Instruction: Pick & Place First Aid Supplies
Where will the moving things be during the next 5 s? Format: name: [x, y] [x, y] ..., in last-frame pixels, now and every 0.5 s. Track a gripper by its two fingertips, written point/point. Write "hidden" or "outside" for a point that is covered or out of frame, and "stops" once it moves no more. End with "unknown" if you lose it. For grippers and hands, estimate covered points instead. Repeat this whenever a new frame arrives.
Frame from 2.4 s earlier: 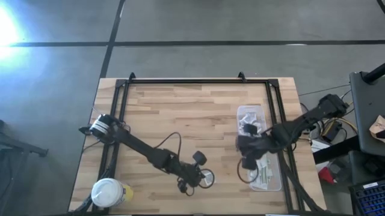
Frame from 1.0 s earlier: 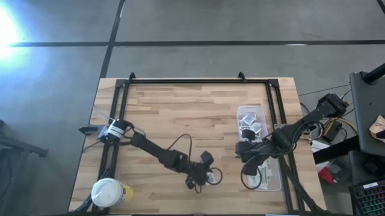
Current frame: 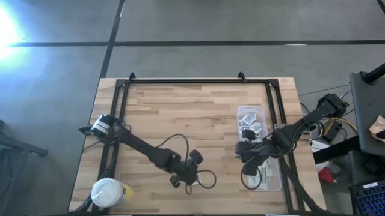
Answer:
small white and blue wipe packet: [197, 179] [196, 179] [196, 179] [197, 176] [201, 175] [207, 177] [218, 171] [222, 163] [227, 155] [236, 140] [243, 129]
robot's left gripper: [197, 171]/[194, 175] [194, 180]/[190, 183] [195, 177]/[191, 179] [193, 176]/[193, 176] [197, 176]/[197, 176] [203, 180]/[203, 180] [214, 173]/[214, 173] [218, 167]/[218, 167] [220, 159]/[220, 159] [220, 154]/[220, 156] [206, 140]/[205, 147]
robot's right gripper: [236, 157]/[236, 153] [236, 157]/[236, 153] [236, 157]/[236, 153] [236, 158]/[236, 154] [239, 169]/[239, 166] [233, 173]/[231, 167] [227, 173]/[224, 165] [223, 168]/[222, 162] [222, 163]/[222, 163] [228, 148]/[228, 148] [244, 123]/[244, 123]

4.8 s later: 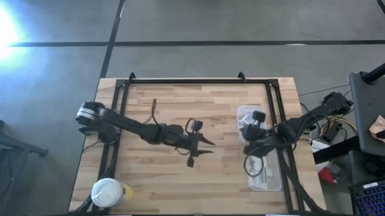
small white and blue wipe packet: [242, 131] [244, 125] [245, 122] stops
robot's left gripper: [216, 145]/[215, 152] [187, 136]/[186, 142] [163, 138]/[163, 139] [156, 140]/[156, 140] [150, 137]/[150, 137] stops
robot's right gripper: [240, 131]/[240, 131] [248, 120]/[248, 120] [248, 118]/[251, 115] [246, 114]/[248, 110] [248, 100]/[249, 97] [251, 107]/[252, 105] [247, 125]/[247, 122] [243, 126]/[243, 124] stops

